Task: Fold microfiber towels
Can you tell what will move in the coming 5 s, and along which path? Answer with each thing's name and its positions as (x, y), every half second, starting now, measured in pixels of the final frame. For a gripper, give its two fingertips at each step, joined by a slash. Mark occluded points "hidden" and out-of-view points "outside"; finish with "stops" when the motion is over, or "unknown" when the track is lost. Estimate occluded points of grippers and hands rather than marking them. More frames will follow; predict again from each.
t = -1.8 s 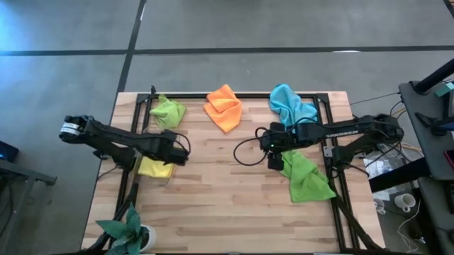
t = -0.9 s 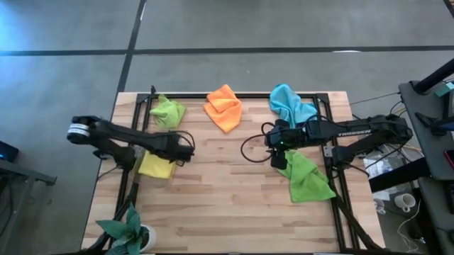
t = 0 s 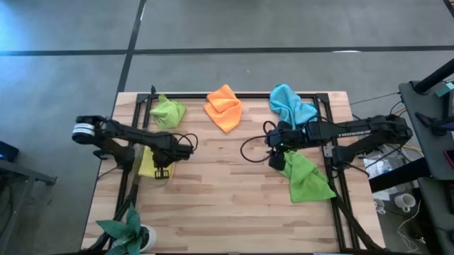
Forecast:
yellow folded towel: (157, 161) (170, 164) (174, 164) (180, 161) (184, 161) (184, 168) (182, 168) (180, 171) stops
clear plastic container: (155, 158) (167, 160) (171, 161) (175, 159) (178, 161) (181, 161) (181, 161) (179, 164) stops
robot's left gripper: (159, 163)/(159, 163) (185, 164)/(185, 164) (183, 162)/(183, 164) (190, 162)/(191, 168) (193, 166)/(193, 166) (196, 170)/(195, 173) (192, 165)/(190, 176) (192, 172)/(188, 183) (193, 163)/(192, 174) (201, 143)/(201, 157) (211, 149)/(211, 162)
robot's right gripper: (267, 153)/(269, 145) (269, 156)/(270, 148) (270, 157)/(272, 148) (270, 156)/(272, 148) (270, 157)/(272, 148) (269, 153)/(271, 145) (269, 152)/(271, 144) (269, 151)/(271, 143) (258, 151)/(260, 143) (271, 167)/(274, 159) (273, 168)/(278, 163)

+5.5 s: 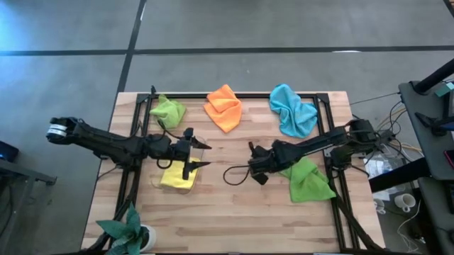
large green towel: (304, 176) (304, 176) (304, 176) (304, 176) (299, 176) (271, 175) (260, 164) (262, 157) stops
robot's left gripper: (212, 148)/(211, 162) (228, 152)/(228, 165) (226, 151)/(225, 164) (222, 151)/(222, 164) (222, 151)/(221, 164) (224, 150)/(224, 163) (234, 159)/(233, 173) (245, 164)/(246, 176) (244, 175)/(242, 187) (246, 177)/(244, 187) (247, 178)/(246, 181)
robot's right gripper: (263, 162)/(263, 162) (266, 166)/(266, 166) (276, 163)/(280, 160) (273, 167)/(279, 164) (273, 165)/(274, 164) (262, 171)/(262, 171) (270, 135)/(270, 135) (279, 121)/(279, 121) stops

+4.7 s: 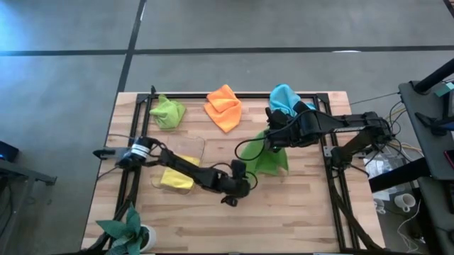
large green towel: (263, 157) (262, 158) (263, 164) (256, 191) (258, 175) stops
robot's left gripper: (247, 177)/(245, 185) (246, 177)/(246, 178) (241, 165)/(241, 165) (219, 170)/(219, 170) (224, 149)/(224, 149) (223, 160)/(223, 160) (221, 176)/(221, 176) (222, 184)/(222, 184) (223, 182)/(221, 188) (227, 184)/(225, 191) (228, 191)/(226, 197)
robot's right gripper: (280, 121)/(280, 121) (279, 124)/(279, 124) (282, 147)/(282, 147) (300, 173)/(300, 173) (303, 144)/(303, 144) (295, 157)/(295, 157) (297, 168)/(297, 168) (299, 173)/(300, 171) (302, 171)/(304, 165) (300, 176)/(301, 170) (300, 179)/(300, 173)

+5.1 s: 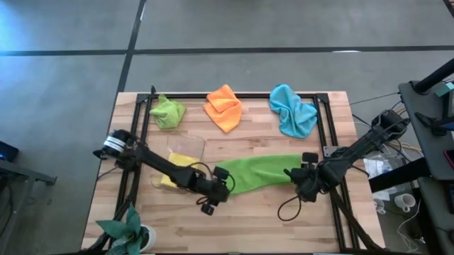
large green towel: (259, 173) (259, 173) (259, 173) (259, 173) (259, 172) (259, 171) (261, 159) (260, 163) stops
robot's left gripper: (228, 192)/(226, 199) (231, 190)/(230, 195) (230, 192)/(230, 192) (232, 190)/(232, 190) (232, 189)/(232, 189) (226, 156)/(226, 157) (226, 140)/(226, 140) (227, 164)/(227, 164) (228, 167)/(228, 167) (230, 173)/(230, 173) (230, 179)/(230, 179)
robot's right gripper: (300, 179)/(300, 173) (299, 180)/(299, 174) (299, 180)/(299, 173) (302, 182)/(302, 173) (304, 180)/(304, 177) (299, 145)/(299, 145) (298, 126)/(298, 126) (297, 149)/(297, 149) (300, 157)/(300, 157) (301, 164)/(301, 164) (303, 167)/(302, 163)

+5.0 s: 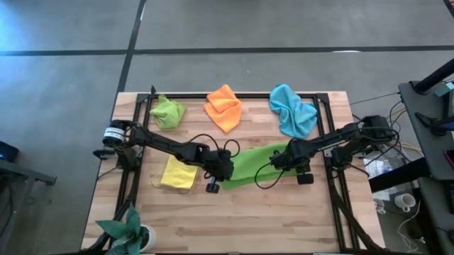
robot's left gripper: (230, 179)/(230, 179) (231, 179)/(231, 179) (231, 184)/(230, 185) (232, 181)/(230, 188) (229, 184)/(227, 191) (229, 183)/(227, 190) (231, 180)/(231, 180) (225, 146)/(225, 146) (225, 155)/(225, 155) (228, 174)/(228, 174) (227, 180)/(227, 180)
robot's right gripper: (303, 167)/(302, 163) (308, 164)/(308, 164) (305, 167)/(304, 165) (303, 167)/(302, 161) (303, 171)/(301, 166) (304, 170)/(304, 169) (305, 167)/(305, 167) (299, 138)/(299, 138) (303, 139)/(303, 139) (303, 156)/(303, 156) (303, 162)/(303, 162)

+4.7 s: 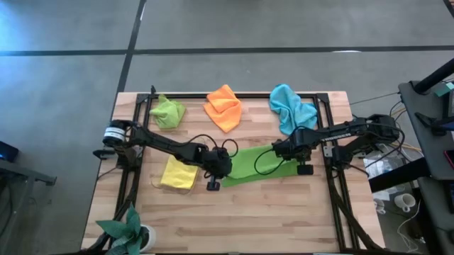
large green towel: (260, 164) (260, 166) (260, 167) (260, 168) (260, 168) (259, 173) (257, 178) (259, 178) stops
robot's left gripper: (227, 175)/(227, 175) (227, 180)/(227, 180) (227, 181)/(227, 181) (226, 185)/(225, 188) (229, 168)/(228, 176) (230, 193)/(227, 201) (233, 180)/(231, 188) (233, 192)/(231, 200) (231, 188)/(229, 197) stops
robot's right gripper: (303, 156)/(303, 156) (303, 163)/(303, 162) (306, 165)/(306, 165) (305, 167)/(304, 163) (288, 167)/(289, 161) (301, 157)/(300, 152) (284, 157)/(285, 151) (281, 146)/(283, 141) (280, 137)/(283, 132) (286, 146)/(290, 142) (284, 147)/(290, 141)

